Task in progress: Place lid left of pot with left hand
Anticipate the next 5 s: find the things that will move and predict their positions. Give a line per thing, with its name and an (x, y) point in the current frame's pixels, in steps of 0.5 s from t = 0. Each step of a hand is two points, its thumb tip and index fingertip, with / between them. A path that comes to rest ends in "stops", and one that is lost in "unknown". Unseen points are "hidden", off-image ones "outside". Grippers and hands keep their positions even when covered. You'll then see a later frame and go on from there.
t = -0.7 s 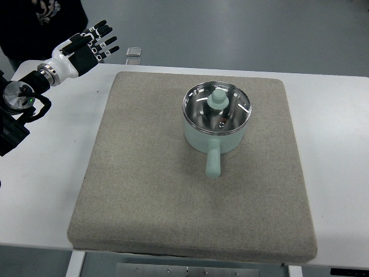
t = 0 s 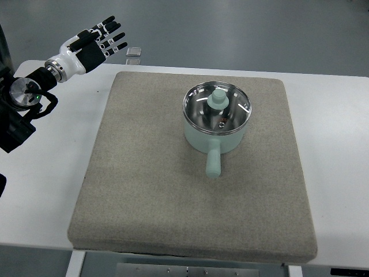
glass lid with mint green knob: (217, 107) (217, 107) (217, 107) (217, 107) (217, 107) (217, 107) (217, 107) (217, 107) (217, 104) (215, 97) (181, 80)
black and white robot hand: (116, 23)/(114, 17) (129, 30)/(126, 15) (156, 51)/(164, 28) (186, 76)/(209, 45) (210, 97)/(245, 62) (210, 106)/(250, 76) (204, 105)/(241, 83) (205, 104)/(232, 91) (207, 98)/(228, 89) (208, 90)/(223, 83) (176, 75)/(190, 67)

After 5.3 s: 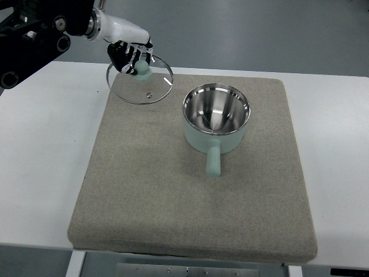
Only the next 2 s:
glass lid with mint green knob: (140, 78) (128, 108) (133, 108) stops
black and white robot hand: (135, 73)/(148, 65) (123, 105)/(133, 95) (126, 70)/(127, 40) (110, 43)/(106, 14) (81, 20)/(76, 6)

